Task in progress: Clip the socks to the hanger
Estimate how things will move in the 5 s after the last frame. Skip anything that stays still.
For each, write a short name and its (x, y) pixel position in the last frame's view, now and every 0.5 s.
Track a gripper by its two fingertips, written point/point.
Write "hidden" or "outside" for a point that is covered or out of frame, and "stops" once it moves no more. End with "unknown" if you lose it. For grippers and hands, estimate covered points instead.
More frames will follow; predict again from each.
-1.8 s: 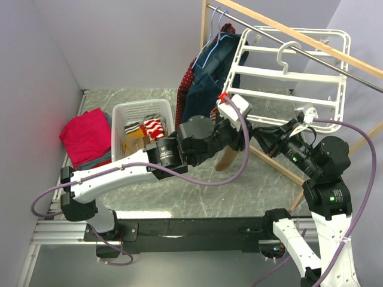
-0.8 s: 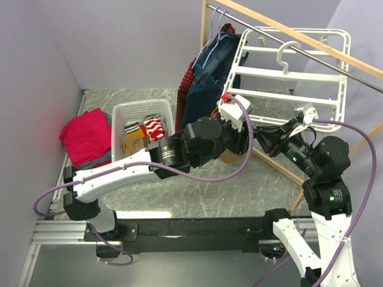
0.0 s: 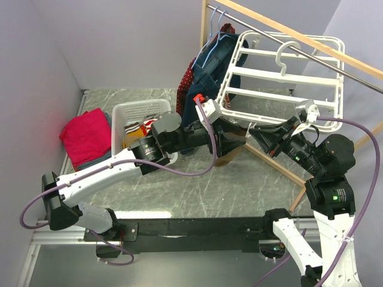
robot's left gripper: (238, 127)/(245, 140) (245, 132)/(249, 145) (248, 127)/(252, 140) (251, 128)/(255, 141) (252, 132)/(253, 137) (253, 128)/(255, 132) (257, 131)/(260, 135) (256, 129)/(260, 134) (256, 129)/(260, 135) (256, 129)/(261, 138) (254, 131)/(258, 138)
robot's right gripper: (250, 130)/(253, 128) (249, 129)/(251, 127) (249, 128)/(252, 126) (248, 128)/(251, 126) (248, 131)/(253, 127) (256, 138)/(266, 134) (267, 129)/(275, 129) (264, 124)/(269, 125) (265, 123)/(265, 123) stops

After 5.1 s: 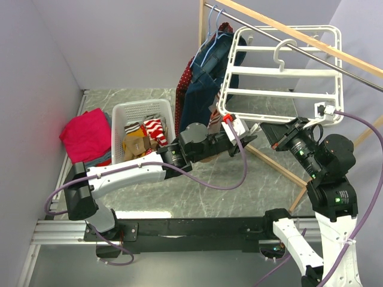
brown sock: (224, 148) (230, 154) (229, 153) (228, 152) (229, 152) (230, 153) (232, 153) (233, 153) (238, 149) (238, 152) (238, 153)
robot's left gripper: (254, 131)/(257, 136) (255, 130)/(258, 137) (255, 131)/(257, 135) (255, 130)/(257, 134) (256, 130)/(258, 134) (260, 131)/(262, 135) (262, 131)/(264, 135) (261, 131)/(264, 136) (245, 126)/(259, 149) (186, 122)/(208, 133) (138, 128)/(158, 127)
robot's right gripper: (262, 124)/(262, 124) (262, 124)/(262, 124) (262, 125)/(263, 125) (254, 135)/(268, 131) (257, 126)/(268, 125) (258, 126)/(267, 125) (260, 125)/(269, 124) (263, 125)/(269, 125) (265, 125)/(270, 124) stops

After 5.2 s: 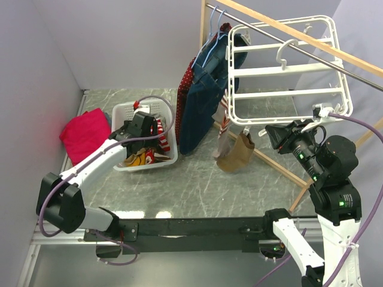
brown sock: (138, 145) (138, 145) (138, 145) (137, 147) (136, 147) (136, 124) (174, 135) (221, 156) (244, 158) (251, 154) (250, 153)
robot's left gripper: (135, 140)/(152, 140) (138, 149)/(149, 149) (140, 147)/(147, 148) (139, 137)/(147, 137) (142, 139)/(143, 139) (133, 106)/(133, 106) (175, 103)/(175, 103) (235, 150)/(235, 150) (248, 153)/(248, 153) (254, 142)/(254, 142) (253, 138)/(253, 138)

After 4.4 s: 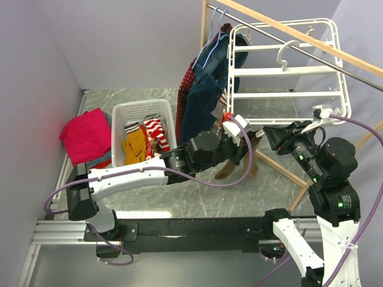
brown sock: (251, 155) (250, 153) (249, 151) (249, 151) (248, 151) (247, 152) (248, 152) (249, 151) (251, 153) (256, 150) (258, 149)
robot's left gripper: (254, 144)/(254, 144) (253, 139)/(253, 139) (254, 138)/(254, 138) (254, 139)/(254, 139) (254, 143)/(254, 143) (254, 141)/(254, 141) (257, 140)/(257, 140) (260, 137)/(260, 137) (262, 139)/(262, 139) (250, 133)/(268, 150) (217, 120)/(241, 131)
robot's right gripper: (265, 127)/(269, 127) (266, 127)/(270, 126) (269, 126)/(273, 126) (270, 126)/(274, 126) (271, 125)/(275, 126) (271, 125)/(275, 126) (271, 126)/(274, 126) (270, 126)/(274, 126) (268, 126)/(277, 127) (272, 133)/(287, 135) (295, 137)/(317, 142)

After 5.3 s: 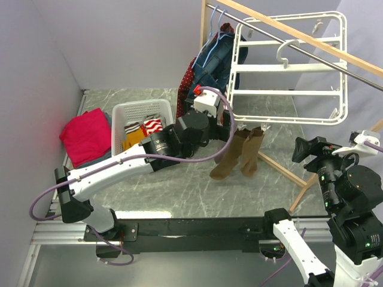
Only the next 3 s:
brown sock: (231, 155) (226, 145) (226, 148) (231, 150) (240, 154) (250, 162) (252, 153)
brown sock: (252, 151) (247, 146) (247, 149) (252, 150) (261, 148) (270, 154) (271, 147)
robot's left gripper: (206, 113)/(230, 121) (193, 102)/(216, 106) (182, 92)/(206, 94) (195, 105)/(219, 112) (200, 108)/(223, 117) (191, 116)/(214, 125) (110, 134)/(133, 132)
robot's right gripper: (299, 137)/(323, 144) (290, 138)/(314, 141) (282, 140)/(304, 140) (287, 136)/(308, 133) (281, 141)/(302, 140) (275, 148)/(300, 145) (292, 163)/(318, 164)

